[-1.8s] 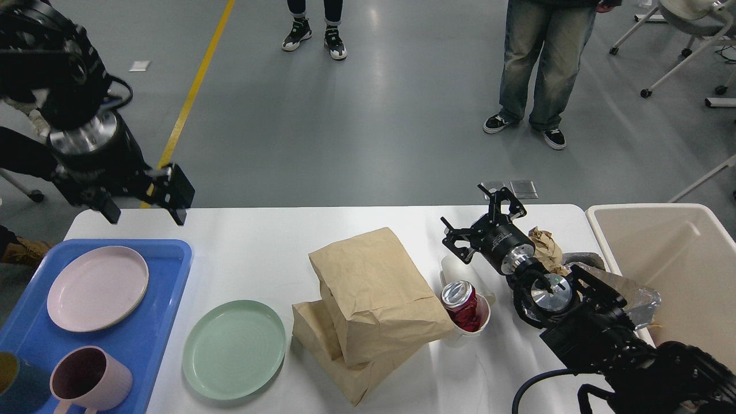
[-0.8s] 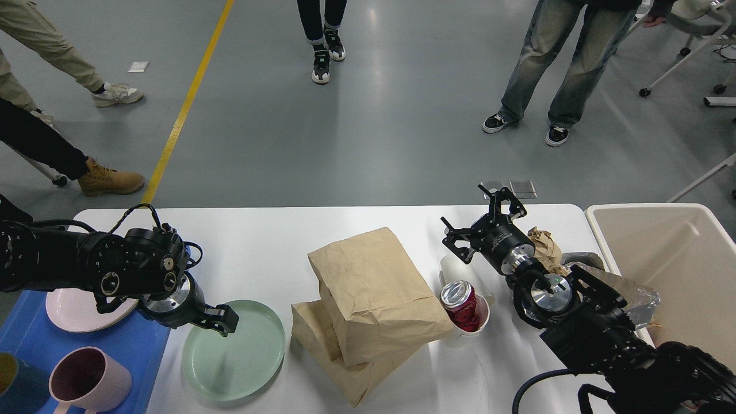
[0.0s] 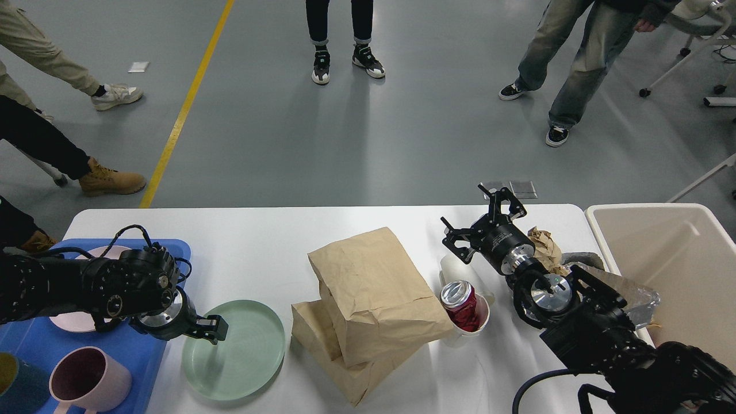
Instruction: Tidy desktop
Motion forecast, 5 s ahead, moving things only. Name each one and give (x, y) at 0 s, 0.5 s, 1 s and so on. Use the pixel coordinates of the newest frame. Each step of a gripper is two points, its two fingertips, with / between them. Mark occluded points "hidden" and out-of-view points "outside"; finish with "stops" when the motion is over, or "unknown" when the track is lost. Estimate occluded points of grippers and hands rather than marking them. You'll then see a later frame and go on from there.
robot's left gripper: (215, 335)/(173, 332) (205, 344)/(183, 342) (185, 355)/(185, 355) (193, 353)/(193, 353) (181, 328)/(181, 328) (176, 318)/(176, 318) (181, 249)/(126, 249) (160, 119)/(93, 125) (155, 123)/(88, 128) (175, 275)/(119, 279) (198, 330)/(148, 334)

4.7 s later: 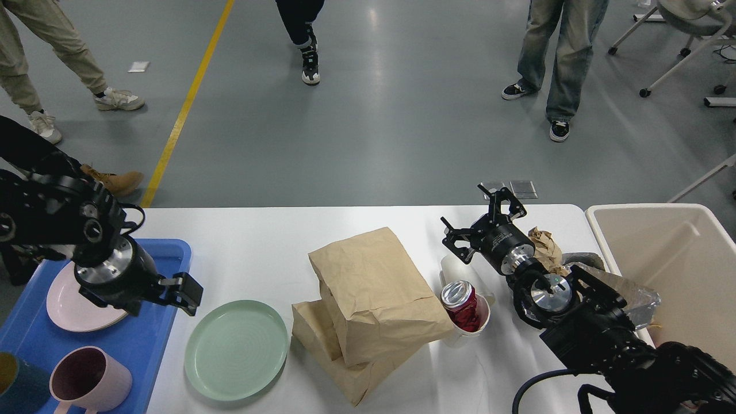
green plate: (236, 351) (236, 351) (236, 351) (236, 351) (236, 353) (237, 360) (237, 361) (238, 353) (225, 328) (209, 296) (128, 256)
robot's left gripper: (197, 308)/(146, 309) (196, 335)/(146, 341) (212, 334)/(164, 344) (207, 346)/(160, 356) (207, 350)/(173, 357) (183, 365)/(183, 365) (185, 368)/(185, 368) (190, 353)/(190, 353) (172, 326)/(172, 326) (158, 298)/(158, 298) (94, 251)/(94, 251)

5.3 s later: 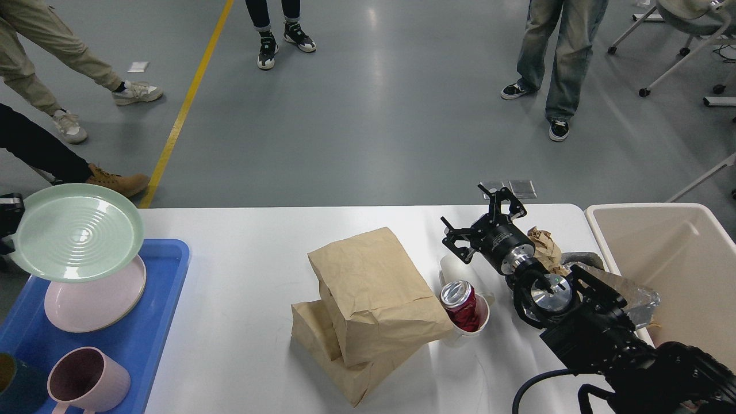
green plate: (77, 232) (54, 255) (71, 283) (79, 287) (85, 291) (90, 297) stops
robot's left gripper: (19, 243)/(19, 243) outside (6, 295)/(6, 295) (22, 300)/(19, 301) (51, 284)/(8, 307) (11, 232)/outside (16, 148)/outside (38, 115)/(77, 157) (111, 108)/(154, 140) (200, 147)/(236, 174) (201, 145)/(240, 169)

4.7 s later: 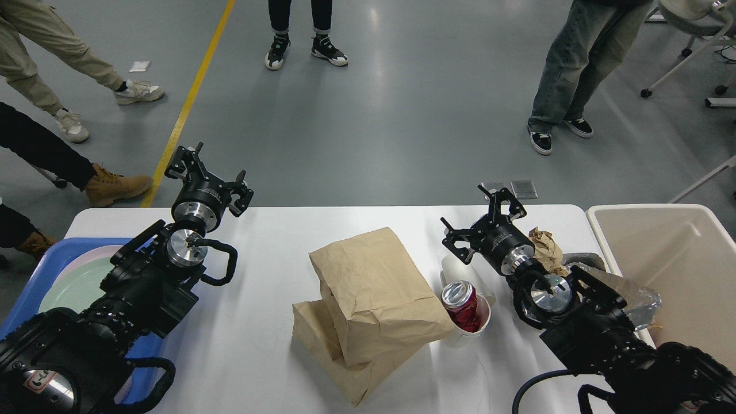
robot's left gripper: (201, 147)/(239, 172) (188, 149)/(231, 169) (163, 151)/(210, 166) stops
robot's right gripper: (475, 187)/(442, 217) (475, 187)/(442, 217) (475, 187)/(442, 217) (475, 187)/(442, 217) (481, 184)/(449, 215) (463, 144)/(430, 177) (477, 117)/(443, 152) (487, 68)/(451, 107) (591, 13)/(579, 68) (633, 66)/(684, 92) (603, 129)/(665, 139)

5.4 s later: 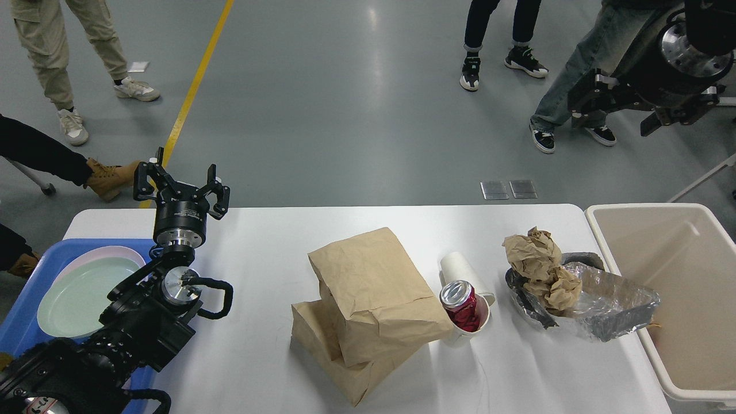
robot's right gripper: (578, 125)/(641, 130) (561, 162)/(626, 161) (551, 129)/(618, 125) (405, 220)/(464, 205) (321, 292)/(379, 263) (441, 158)/(507, 146) (461, 84)/(532, 75) (356, 250)/(416, 232) (303, 305)/(358, 288) (317, 304)/(368, 293) (335, 331)/(370, 324)

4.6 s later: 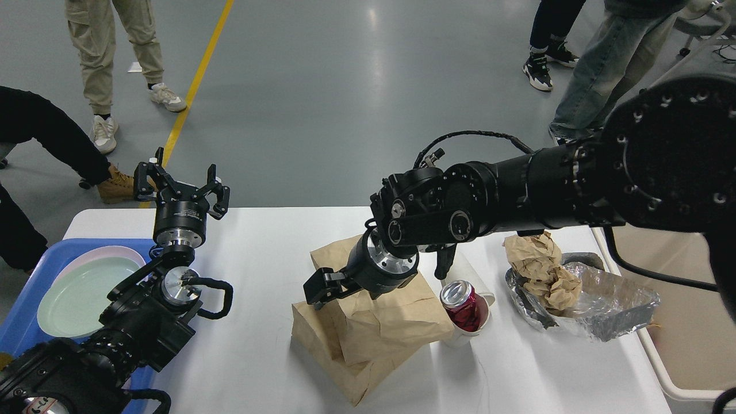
brown paper bag: (379, 297) (382, 306) (376, 316) (354, 273) (393, 175) (521, 96) (687, 68) (705, 164) (724, 260) (716, 309) (698, 316)
robot's right gripper: (319, 307)/(370, 296) (342, 332)/(364, 328) (357, 332)/(357, 332) (345, 295)/(345, 295) (386, 178)/(386, 178) (514, 65)/(514, 65) (717, 78)/(717, 78) outside outside (718, 331)/(733, 330) (693, 320)/outside

